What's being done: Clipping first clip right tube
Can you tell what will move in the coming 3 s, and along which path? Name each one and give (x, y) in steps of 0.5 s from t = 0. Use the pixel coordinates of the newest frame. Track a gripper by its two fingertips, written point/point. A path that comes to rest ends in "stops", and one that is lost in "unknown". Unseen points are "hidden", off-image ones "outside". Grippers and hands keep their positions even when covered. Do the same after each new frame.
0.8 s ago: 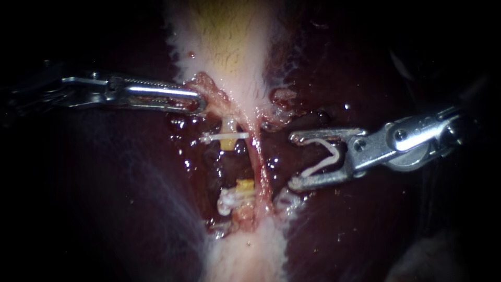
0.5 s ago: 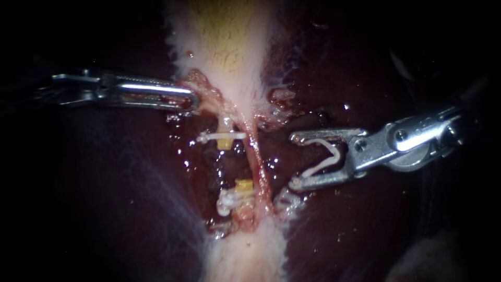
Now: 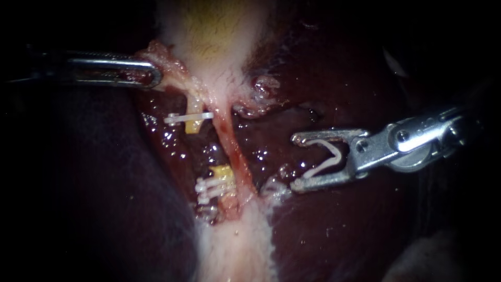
white surgical clip: (324, 157) (290, 165) (265, 174) (245, 185) (242, 203) (240, 213) (239, 220)
gallbladder with tubes: (211, 56) (214, 60) (214, 60) (214, 61) (214, 63) stops
left gripper: (160, 74)/(158, 78) (166, 81)/(164, 85) stops
right gripper: (293, 139)/(292, 186) (263, 148)/(259, 193) (239, 158)/(234, 201) (218, 170)/(214, 212) (213, 188)/(211, 231) (209, 201)/(209, 241) (207, 209)/(207, 247)

